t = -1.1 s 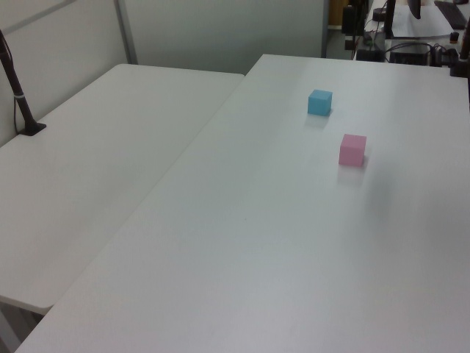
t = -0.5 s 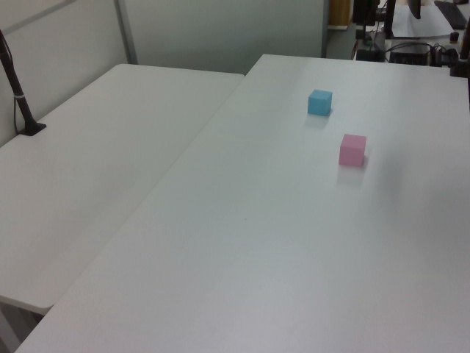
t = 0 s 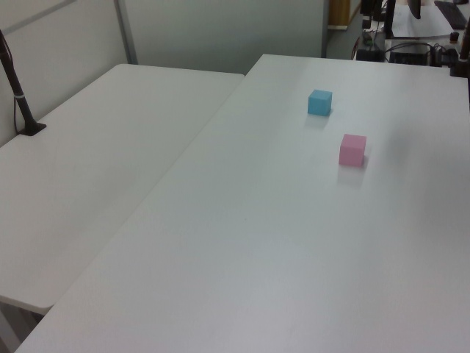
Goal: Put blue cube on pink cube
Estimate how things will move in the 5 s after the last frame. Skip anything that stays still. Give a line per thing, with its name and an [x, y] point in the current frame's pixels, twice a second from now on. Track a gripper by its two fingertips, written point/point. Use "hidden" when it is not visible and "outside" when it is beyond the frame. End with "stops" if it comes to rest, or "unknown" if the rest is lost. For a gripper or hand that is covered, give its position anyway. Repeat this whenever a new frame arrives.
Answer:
blue cube: [320, 102] [320, 102] [320, 102] [320, 102] [320, 103] [325, 71] [334, 38] [332, 42] [347, 79] [357, 115] [356, 127]
gripper: [376, 16]/[366, 29] [348, 57]/[337, 71] [338, 85]/[328, 99] [330, 93]/[320, 107] [323, 100]/[316, 109] [326, 75]/[319, 84] [339, 33]/[332, 41] [334, 35]/[328, 42] [349, 80]/[345, 89] [358, 112]/[353, 123] [358, 123]/[353, 134]

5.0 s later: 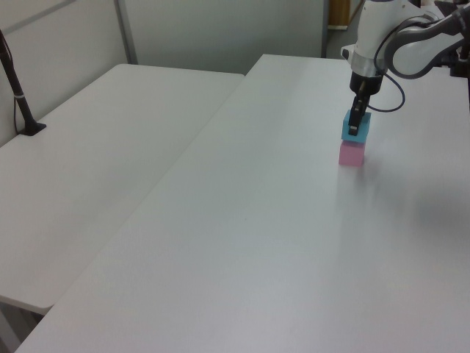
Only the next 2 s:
gripper: [358, 123]/[353, 134] [357, 125]/[352, 136] [359, 119]/[350, 136] [360, 68]/[349, 85] [354, 34]/[344, 49]

